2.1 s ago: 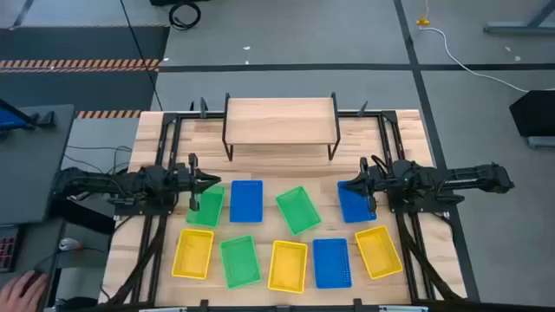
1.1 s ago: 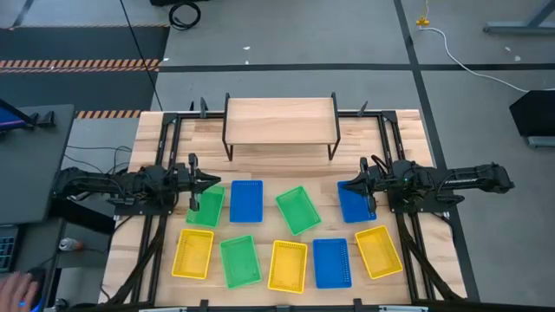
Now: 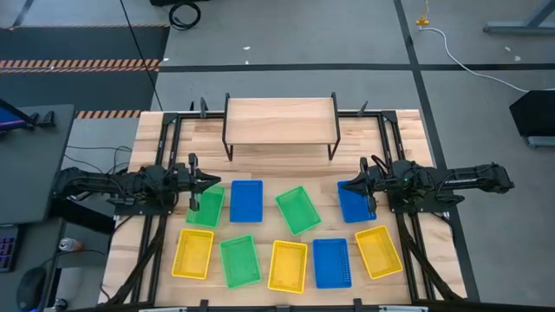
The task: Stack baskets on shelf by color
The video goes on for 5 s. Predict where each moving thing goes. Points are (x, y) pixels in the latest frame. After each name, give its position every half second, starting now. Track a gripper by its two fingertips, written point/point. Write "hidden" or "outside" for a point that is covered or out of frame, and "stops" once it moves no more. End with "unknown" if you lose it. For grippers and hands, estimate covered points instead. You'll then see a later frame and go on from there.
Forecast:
green plastic basket: (206, 206) (206, 206) (206, 206) (206, 206) (206, 206) (206, 206) (206, 206) (206, 206) (206, 204) (208, 193) (212, 181)
robot's left gripper: (221, 179)/(221, 181) (221, 179)/(221, 181) (221, 179)/(221, 180) (219, 175)/(218, 178) (216, 170)/(215, 177) (219, 167)/(219, 176) (219, 198)/(218, 207) (205, 211)/(204, 226) (206, 213)/(204, 227) (208, 209)/(208, 213) (210, 190)/(210, 190)
robot's right gripper: (340, 187)/(340, 187) (340, 187)/(340, 187) (340, 187)/(340, 187) (341, 178)/(341, 177) (345, 171)/(345, 170) (346, 168)/(345, 164) (336, 179)/(336, 168) (334, 183)/(334, 169) (333, 192)/(332, 179) (332, 198)/(330, 185) (331, 196)/(330, 184)

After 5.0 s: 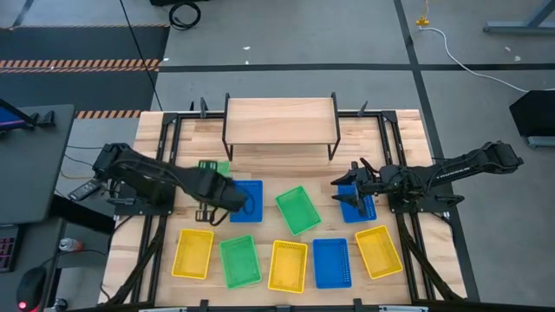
green plastic basket: (212, 181) (238, 148) (244, 123) (241, 113) stops
blue plastic basket: (246, 201) (246, 201) (246, 201) (246, 201) (246, 201) (246, 201) (246, 201) (257, 195) (267, 189) (274, 166) (277, 118)
green plastic basket: (298, 210) (298, 210) (298, 210) (298, 210) (298, 210) (298, 210) (298, 210) (302, 209) (306, 209) stops
robot's left gripper: (210, 190)/(210, 190) (228, 160)/(228, 160) (240, 133)/(240, 133) (242, 129)/(242, 131) (243, 126)/(243, 132) (245, 176)/(246, 183) (242, 216)/(242, 223) (245, 221)/(245, 229) (253, 217)/(253, 217) (283, 184)/(283, 184) (279, 139)/(279, 139)

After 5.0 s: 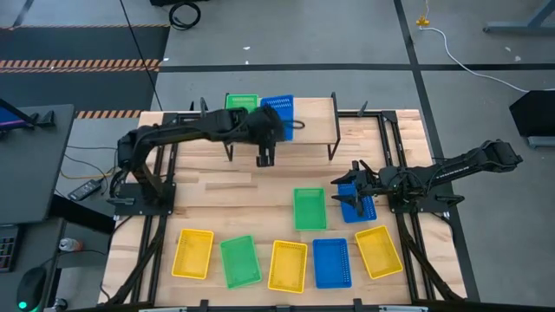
robot's left gripper: (279, 139)/(279, 139) (281, 132)/(281, 133) (282, 133)/(282, 134) (283, 125)/(284, 128) (280, 130)/(280, 134) (279, 126)/(280, 130) (283, 126)/(284, 131) (269, 166)/(269, 172) (283, 234)/(281, 240) (279, 238)/(278, 244) (281, 242)/(280, 248)

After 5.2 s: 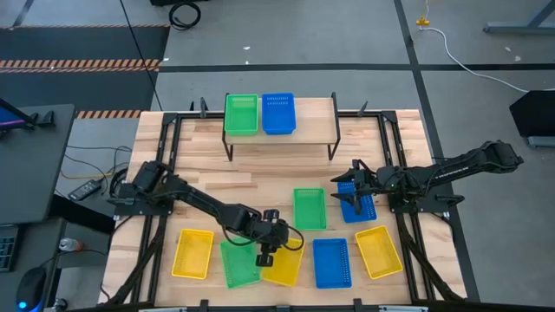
yellow plastic basket: (283, 260) (274, 239) (268, 218) (267, 205) (267, 205) (268, 203) (273, 196) (304, 160) (319, 127) (323, 115) (320, 111)
robot's left gripper: (282, 242)/(281, 248) (270, 226)/(270, 229) (265, 194)/(266, 195) (278, 212)/(278, 213) (269, 228)/(268, 236) (269, 222)/(269, 233) (274, 217)/(274, 218) (305, 184)/(305, 184) (322, 149)/(322, 149) (323, 138)/(323, 139) (322, 134)/(322, 135)

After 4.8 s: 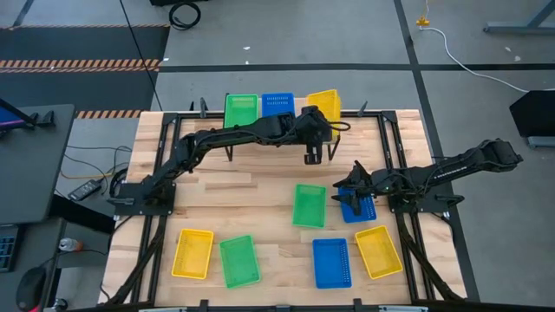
green plastic basket: (310, 205) (310, 205) (310, 205) (310, 205) (310, 205) (310, 205) (310, 205) (310, 203) (312, 198) (313, 193) (313, 191)
yellow plastic basket: (324, 113) (313, 109) (317, 114) stops
robot's left gripper: (325, 135)/(325, 136) (318, 130)/(318, 131) (320, 128)/(320, 133) (321, 129)/(321, 133) (323, 135)/(323, 141) (308, 200)/(307, 205) (300, 217)/(299, 225) (305, 225)/(303, 234) (306, 219)/(305, 227) (306, 209)/(302, 216) (301, 205)/(297, 211)

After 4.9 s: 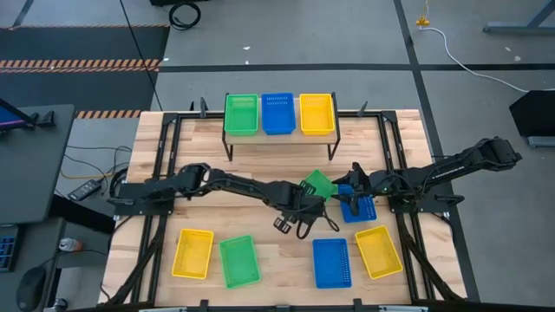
green plastic basket: (314, 191) (310, 192) (304, 172) (282, 134) (265, 107) (243, 94) (234, 100) (238, 101) (239, 106) (240, 109) (241, 112)
robot's left gripper: (302, 205)/(298, 212) (298, 208)/(298, 208) (295, 194)/(295, 194) (276, 158)/(276, 158) (261, 132)/(261, 132) (248, 114)/(248, 114) (229, 125)/(229, 125) (237, 123)/(237, 123) (240, 127)/(240, 127) (239, 123)/(239, 127) (243, 116)/(244, 122)

